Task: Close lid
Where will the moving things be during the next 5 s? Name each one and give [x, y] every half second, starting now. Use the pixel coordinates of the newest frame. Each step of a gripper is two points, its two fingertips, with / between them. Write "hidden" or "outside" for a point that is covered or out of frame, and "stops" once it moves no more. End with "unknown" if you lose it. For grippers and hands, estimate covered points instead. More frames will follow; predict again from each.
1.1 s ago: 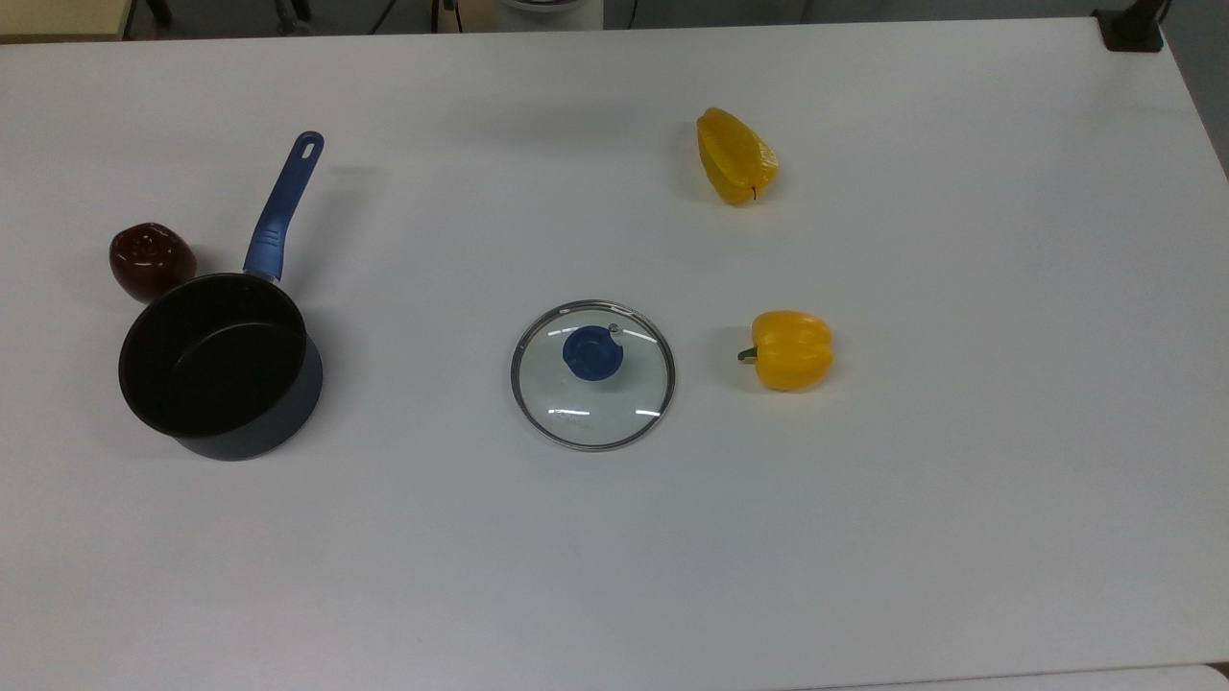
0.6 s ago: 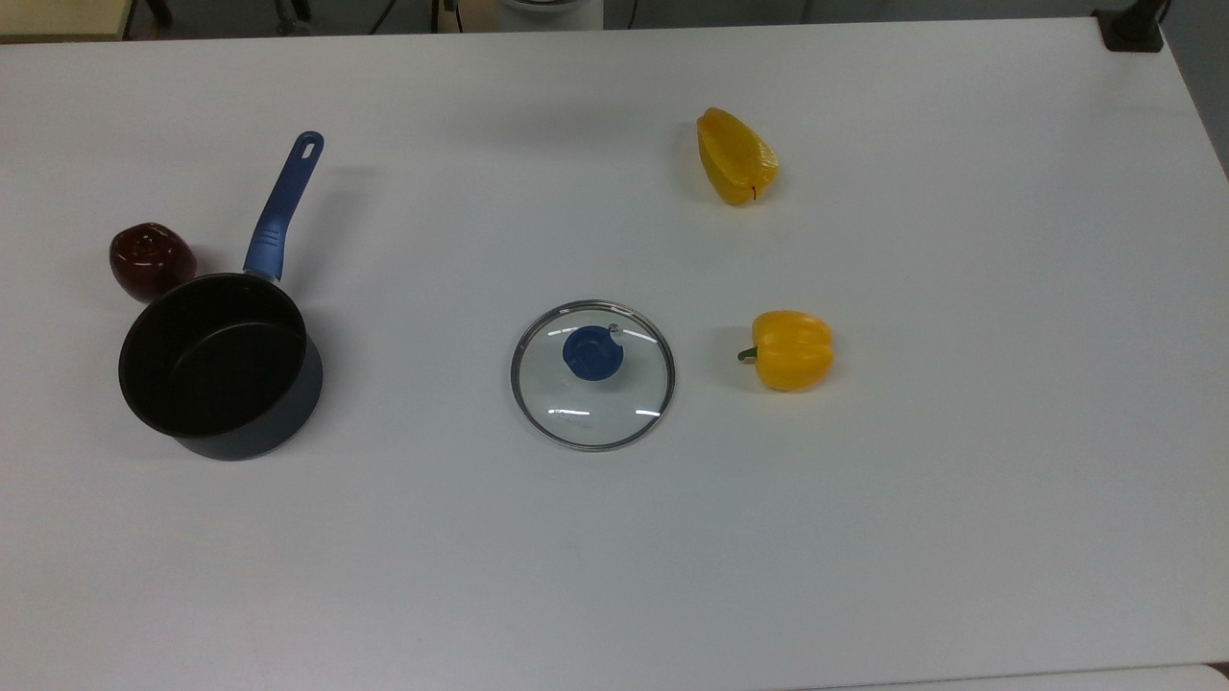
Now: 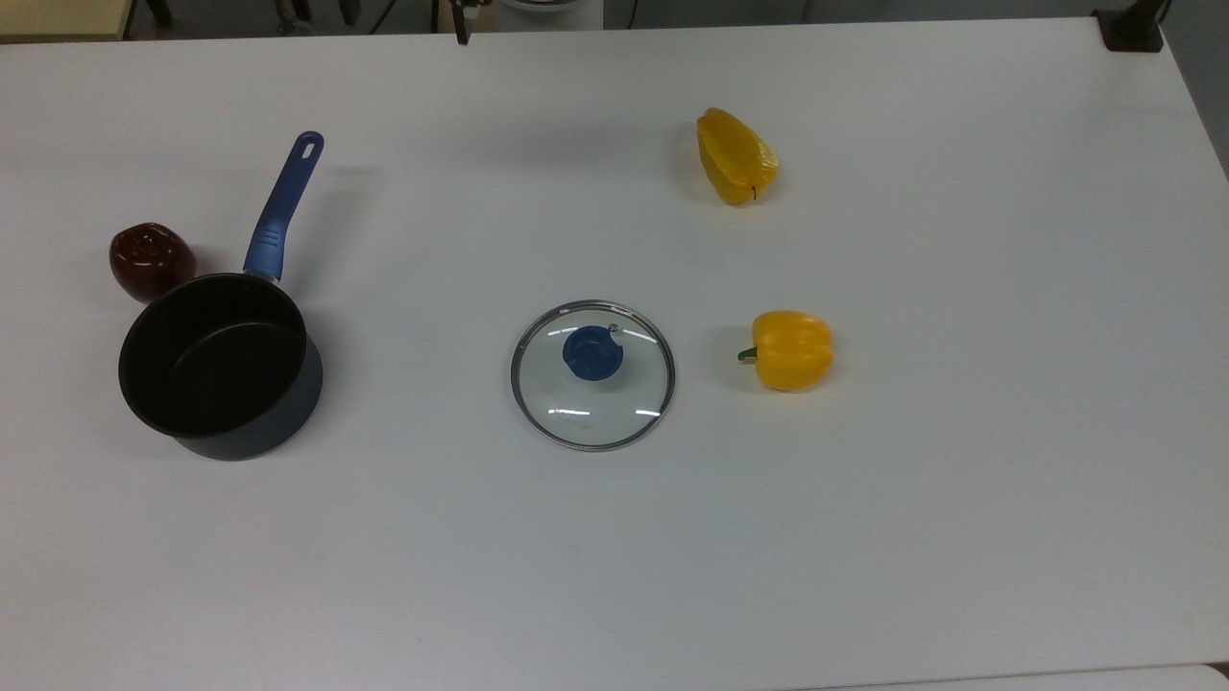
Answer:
glass lid with blue knob: [593, 374] [593, 374] [593, 374] [593, 374] [595, 386] [595, 386] [595, 386] [593, 386] [579, 377] [480, 315] [283, 290]
black two-finger gripper: [351, 23]/[463, 42] [420, 143]/[528, 162] [502, 267]/[598, 289] [533, 331]/[622, 352] [536, 341]/[626, 366] [538, 345]/[628, 370] [549, 351]/[637, 374] [560, 357]/[624, 376] [546, 346]/[610, 366] [447, 279]/[512, 305] [242, 239]/[313, 276]

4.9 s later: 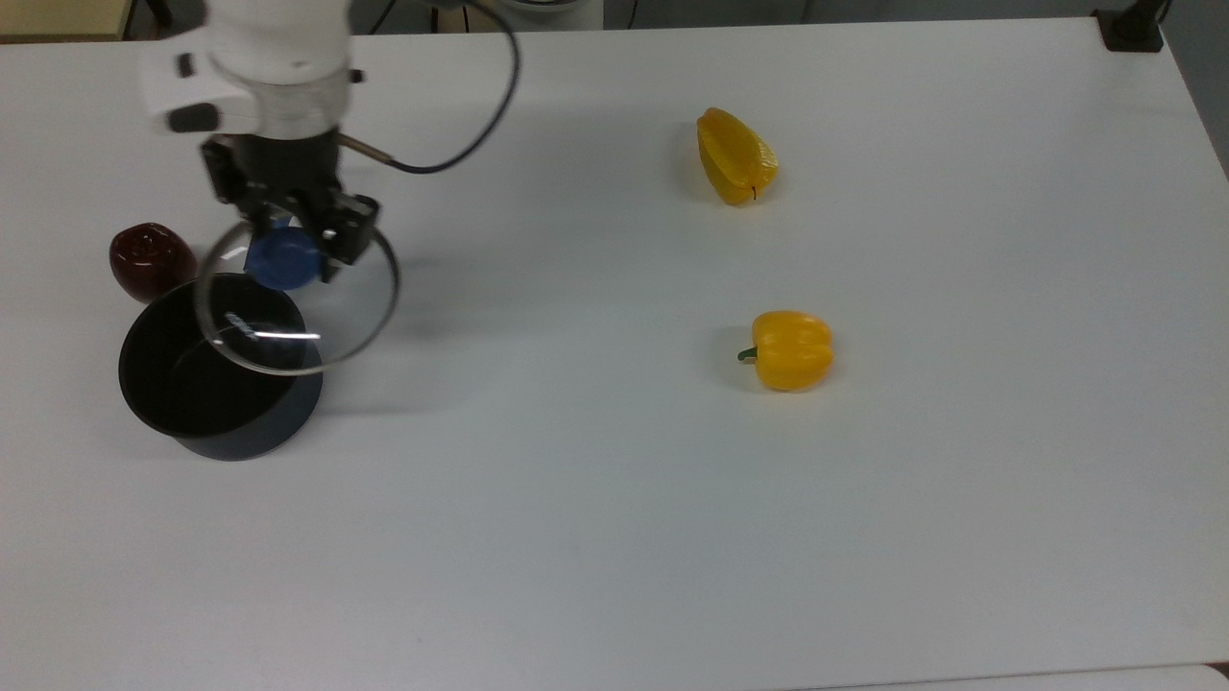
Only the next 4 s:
glass lid with blue knob: [296, 290] [183, 288] [184, 339] [210, 353] stops
black two-finger gripper: [255, 240]/[326, 276] [141, 234]/[208, 274] [142, 287]/[207, 314] [170, 299]/[236, 325] [173, 303]/[240, 328] [168, 311]/[235, 336] [164, 311]/[240, 338] [154, 274]/[247, 306] [162, 201]/[268, 232]

